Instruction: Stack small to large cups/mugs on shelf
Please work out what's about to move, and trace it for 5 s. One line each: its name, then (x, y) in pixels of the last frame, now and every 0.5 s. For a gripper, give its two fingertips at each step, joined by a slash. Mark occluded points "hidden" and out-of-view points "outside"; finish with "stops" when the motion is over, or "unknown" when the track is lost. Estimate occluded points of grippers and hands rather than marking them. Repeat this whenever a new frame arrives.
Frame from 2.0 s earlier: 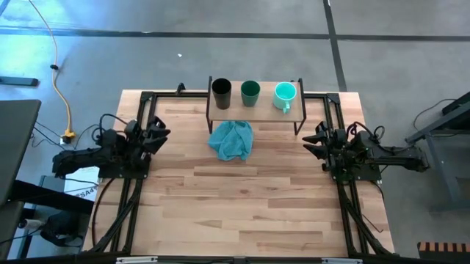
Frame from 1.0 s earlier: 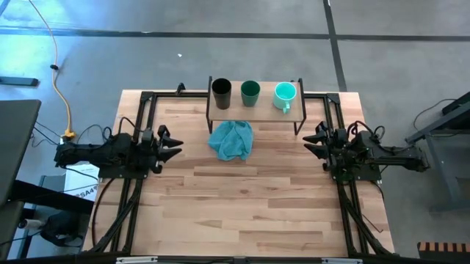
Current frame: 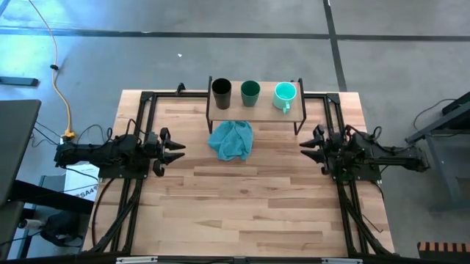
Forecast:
robot's right gripper: (300, 150)/(299, 145) (299, 155)/(297, 149) (299, 154)/(298, 148) (298, 158)/(297, 152) (296, 158)/(295, 153) stops

